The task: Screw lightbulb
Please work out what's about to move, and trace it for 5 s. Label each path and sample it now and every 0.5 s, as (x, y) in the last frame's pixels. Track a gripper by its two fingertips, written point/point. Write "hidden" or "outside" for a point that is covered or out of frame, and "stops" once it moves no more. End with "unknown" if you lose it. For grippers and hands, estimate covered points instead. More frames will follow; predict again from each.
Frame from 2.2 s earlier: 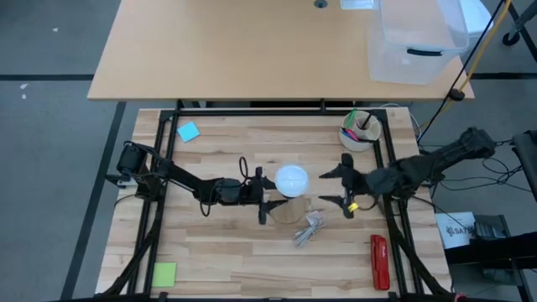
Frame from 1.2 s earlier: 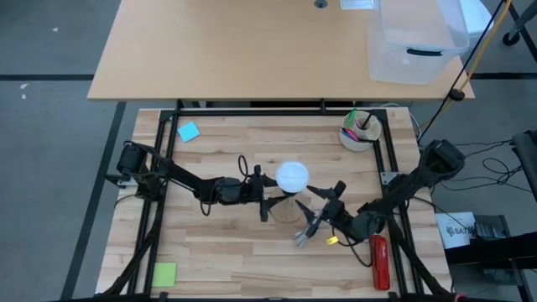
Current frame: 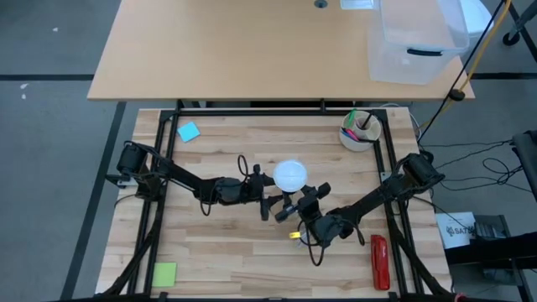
white lightbulb: (289, 176) (284, 180) (279, 185) (272, 186) (265, 184) (263, 185) (265, 187) (266, 189) (268, 193) (270, 197) (275, 191)
round wooden lamp base: (287, 203) (285, 204) (283, 206) (280, 207) (278, 207) (277, 208) (277, 209) (277, 211) (277, 214) stops
robot's left gripper: (285, 182)/(287, 195) (285, 182)/(287, 195) (286, 187)/(287, 201) (286, 188)/(287, 201) (286, 193)/(287, 207) (286, 195)/(287, 201) (286, 198)/(286, 202) (285, 201)/(285, 205) (283, 213)/(283, 217) stops
robot's right gripper: (282, 183)/(293, 177) (280, 185)/(288, 179) (278, 188)/(285, 182) (272, 191)/(278, 183) (266, 192)/(270, 184) (265, 190)/(269, 181) (268, 188)/(272, 179) (269, 189)/(272, 181) (269, 202)/(269, 192) (270, 205)/(267, 196) (273, 201)/(269, 193)

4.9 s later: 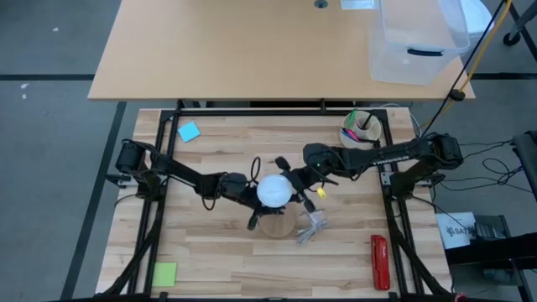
robot's right gripper: (273, 203)/(268, 194) (274, 202)/(269, 194) (275, 203)/(269, 195) (275, 208)/(268, 197) (274, 208)/(268, 198) (274, 209)/(268, 200) (276, 213)/(267, 198) (275, 209)/(268, 192) (295, 199)/(293, 182) (320, 193)/(322, 177) (311, 204)/(314, 188)

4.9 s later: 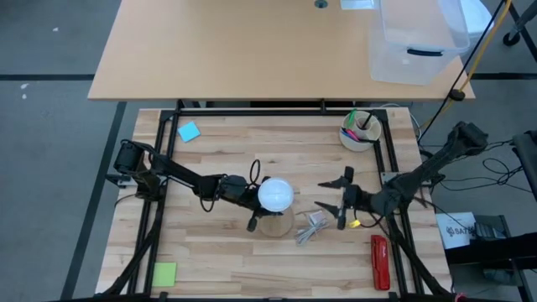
white lightbulb: (275, 195) (276, 184) (277, 179) (276, 178) (276, 177) (276, 177) (276, 177) (274, 180) (273, 184) (272, 187) (272, 190)
round wooden lamp base: (275, 217) (277, 211) (277, 207) stops
robot's left gripper: (282, 209)/(281, 213) (284, 200)/(283, 203) (283, 192)/(284, 195) (283, 191)/(284, 194) (283, 190)/(284, 194) (283, 190)/(284, 193) (283, 190)/(284, 193) (283, 191)/(283, 194) (282, 198)/(282, 202) (282, 202)/(282, 205) (282, 206)/(281, 209)
robot's right gripper: (315, 201)/(318, 185) (294, 202)/(301, 187) (276, 196)/(287, 184) (273, 191)/(285, 179) (273, 192)/(284, 181) (268, 188)/(279, 177) (269, 180)/(280, 170) (268, 181)/(276, 173) (266, 188)/(272, 179) (266, 192)/(269, 181) (268, 194)/(266, 183)

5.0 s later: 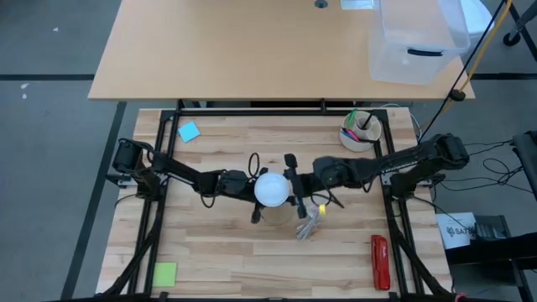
white lightbulb: (272, 190) (274, 190) (274, 189) (274, 187) (278, 189) (284, 189) (283, 189) (284, 188) (284, 186) stops
robot's left gripper: (282, 206)/(281, 209) (282, 206)/(281, 209) (281, 208)/(280, 211) (281, 208)/(280, 211) (281, 207)/(280, 210) (282, 206)/(281, 209) (281, 206)/(281, 209) (282, 206)/(281, 209) (283, 202)/(282, 205) (284, 198)/(284, 199) (284, 197)/(284, 198)
robot's right gripper: (268, 194)/(266, 183) (271, 196)/(267, 185) (273, 198)/(268, 188) (270, 196)/(265, 178) (279, 199)/(272, 180) (287, 200)/(280, 180) (288, 197)/(284, 177) (299, 205)/(297, 185) (297, 211)/(304, 192) (283, 208)/(296, 194) (280, 204)/(293, 193)

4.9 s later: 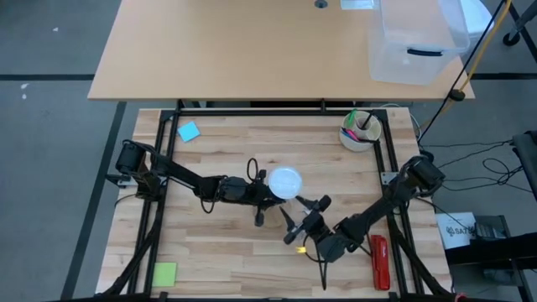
white lightbulb: (284, 183) (283, 181) (283, 180) (284, 180) (283, 180) (280, 183) (277, 187) (273, 191) stops
round wooden lamp base: (278, 207) (278, 206) (278, 206) (278, 206) (278, 206) (277, 208) (276, 211) (274, 214) (273, 216) stops
robot's left gripper: (284, 197)/(284, 199) (284, 196)/(284, 197) (284, 195)/(284, 197) (284, 195)/(284, 196) (284, 195)/(284, 196) (284, 195)/(284, 197) (284, 203)/(283, 205) (283, 208)/(282, 209) (281, 213)/(281, 215) stops
robot's right gripper: (281, 206)/(293, 194) (273, 207)/(284, 193) (279, 206)/(291, 193) (275, 202)/(289, 187) (271, 188)/(286, 174) (273, 185)/(287, 171) (268, 191)/(276, 178) (267, 197)/(270, 182) (267, 204)/(264, 189) (268, 205)/(264, 193) (271, 203)/(267, 189)

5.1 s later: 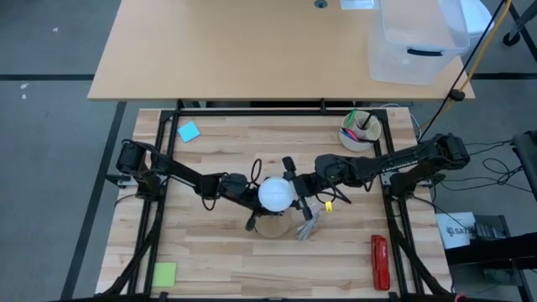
white lightbulb: (275, 195) (275, 195) (277, 195) (278, 195) (278, 196) (278, 194) (279, 183) (279, 179) stops
round wooden lamp base: (273, 219) (273, 219) (273, 219) (273, 219) (273, 219) (274, 217) (277, 209) (278, 206) stops
robot's left gripper: (281, 216)/(280, 217) (281, 216)/(280, 217) (280, 216)/(280, 217) (281, 215)/(280, 217) (281, 214)/(281, 215) (282, 211)/(281, 213) (284, 196)/(284, 198) (284, 192)/(284, 194) stops
robot's right gripper: (271, 203)/(267, 189) (272, 203)/(267, 189) (272, 203)/(268, 183) (278, 206)/(277, 186) (287, 214)/(290, 194) (305, 220)/(313, 201) (295, 201)/(309, 189) (285, 198)/(299, 188) (277, 196)/(291, 184) (272, 190)/(285, 178) (268, 191)/(281, 177)

